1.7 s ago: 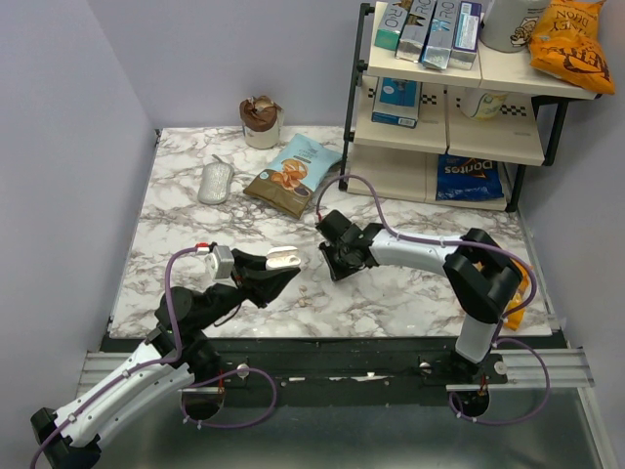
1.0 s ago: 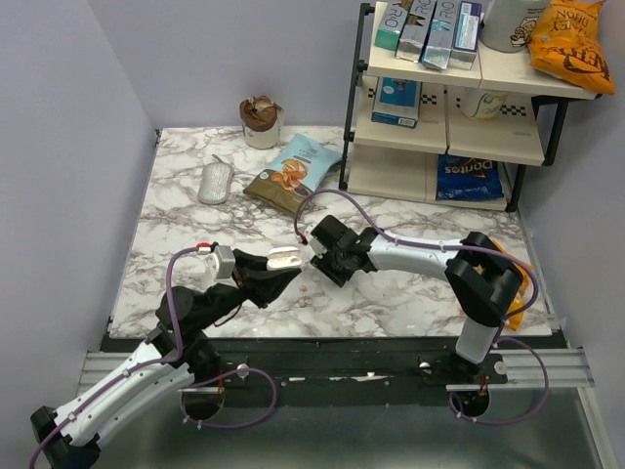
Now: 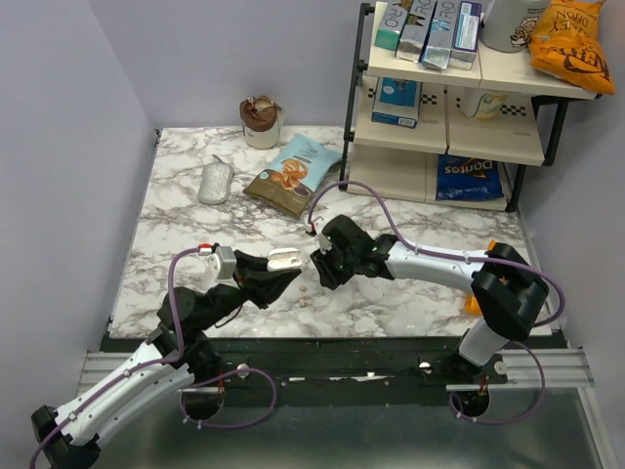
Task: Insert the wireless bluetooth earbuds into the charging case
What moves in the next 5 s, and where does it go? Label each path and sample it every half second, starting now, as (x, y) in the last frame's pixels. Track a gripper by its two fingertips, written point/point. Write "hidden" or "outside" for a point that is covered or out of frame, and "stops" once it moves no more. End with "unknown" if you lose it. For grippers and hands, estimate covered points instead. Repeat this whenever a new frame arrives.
robot's right gripper: (321, 284)/(330, 276) (321, 282)/(331, 274) (325, 284)/(334, 276) (327, 279)/(337, 272) (332, 276)/(341, 270) (336, 273)/(340, 271) (339, 270)/(339, 270) (337, 271)/(345, 266) (330, 267)/(342, 260) (325, 274)/(336, 268) (324, 275)/(335, 269)

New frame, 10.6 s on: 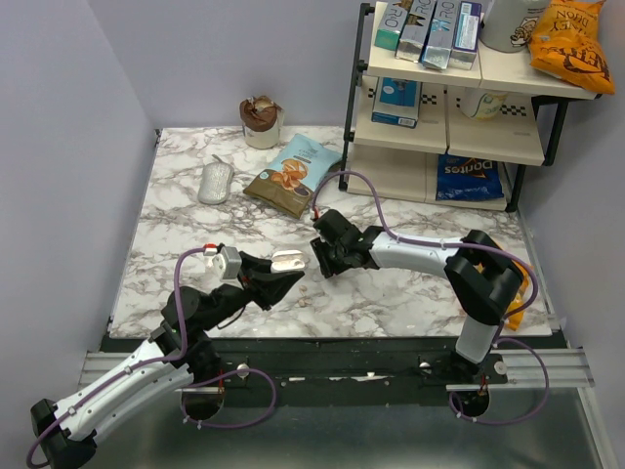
white charging case: (288, 261) (288, 261) (288, 261) (288, 261) (326, 266) (339, 276) stops
white earbud: hidden hidden hidden hidden (365, 258) (350, 282) (343, 284) (339, 279) (338, 276) hidden hidden
robot's left gripper: (299, 263)/(304, 270) (299, 263)/(304, 270) (300, 263)/(304, 270) (299, 263)/(304, 270) (333, 269)/(335, 279) (351, 285)/(349, 295) stops
robot's right gripper: (324, 271)/(336, 265) (331, 269)/(339, 265) (341, 266)/(341, 266) (350, 242)/(350, 242) (370, 254)/(370, 254) (354, 283)/(354, 283) (346, 285)/(346, 285) (342, 278)/(342, 278) (341, 273)/(341, 273) (339, 276)/(340, 269) (358, 248)/(363, 236)

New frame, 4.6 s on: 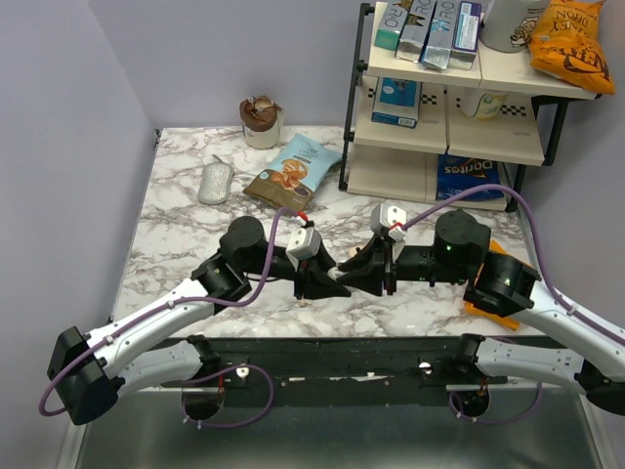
white charging case: (341, 277) (343, 276) (341, 268) (339, 262) (339, 260) (340, 258) (341, 262) (338, 257) (335, 261) (334, 267) (334, 272)
robot's left gripper: (354, 283)/(352, 293) (351, 284)/(350, 294) (349, 269)/(349, 278) (348, 264)/(350, 273) (349, 261)/(351, 271) (350, 261)/(352, 270) (350, 263)/(352, 272) (348, 260)/(350, 269) (346, 263)/(348, 272) (345, 272)/(347, 281) (346, 277)/(347, 287)
robot's right gripper: (338, 276)/(339, 266) (367, 226)/(370, 223) (346, 245)/(349, 241) (344, 251)/(347, 247) (346, 254)/(350, 249) (347, 246)/(353, 238) (343, 252)/(352, 238) (338, 265)/(351, 245) (342, 259)/(356, 240) (344, 253)/(359, 234) (349, 271)/(351, 259)

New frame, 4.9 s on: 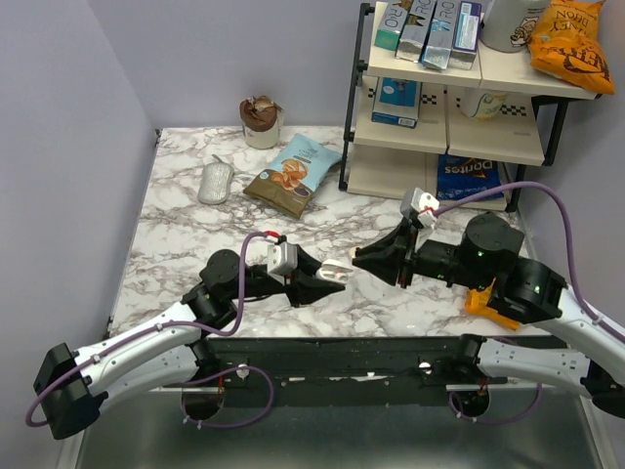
robot's right gripper: (352, 259)/(354, 253) (338, 284)/(340, 273) (335, 278)/(338, 268) (335, 273)/(337, 267) (335, 270)/(335, 270) (339, 267)/(339, 267) (337, 269)/(337, 269) (336, 280)/(339, 267) (359, 254)/(362, 246) (354, 269)/(356, 263) (349, 272)/(350, 268)

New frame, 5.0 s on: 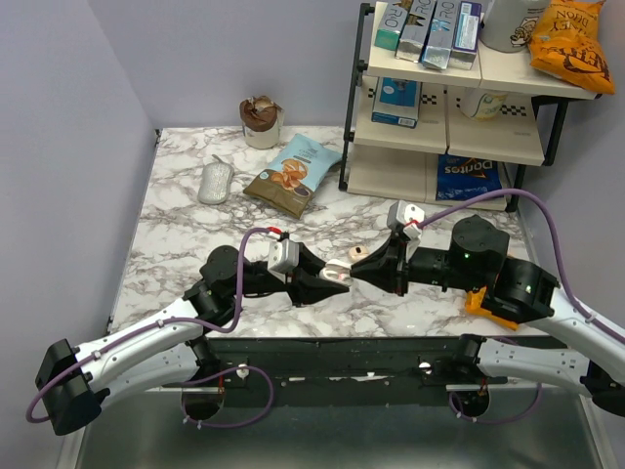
robot's right gripper: (349, 272)/(350, 268) (355, 282)/(356, 275) (348, 283)/(350, 271) (351, 274)/(354, 263) (352, 275)/(358, 258) (348, 284)/(351, 268) (346, 283)/(351, 267) (348, 274)/(352, 265) (348, 269)/(349, 266) (350, 268)/(350, 268) (356, 265)/(356, 265)

